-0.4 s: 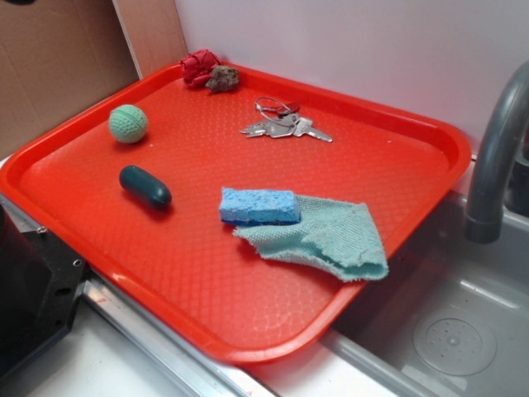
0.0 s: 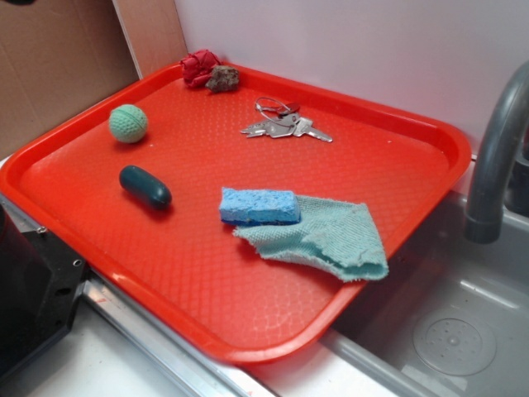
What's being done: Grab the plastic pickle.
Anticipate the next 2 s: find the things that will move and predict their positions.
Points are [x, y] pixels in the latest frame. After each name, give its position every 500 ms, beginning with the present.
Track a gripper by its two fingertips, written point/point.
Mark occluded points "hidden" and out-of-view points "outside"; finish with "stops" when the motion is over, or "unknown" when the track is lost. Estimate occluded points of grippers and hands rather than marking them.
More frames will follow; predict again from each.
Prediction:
dark green plastic pickle: [145, 187] [145, 187] [145, 187] [125, 159] [105, 132]
robot's right gripper: outside/[31, 3] [119, 83]/[184, 92] [115, 165]/[178, 142] [134, 196]/[190, 174] [126, 162]/[164, 154]

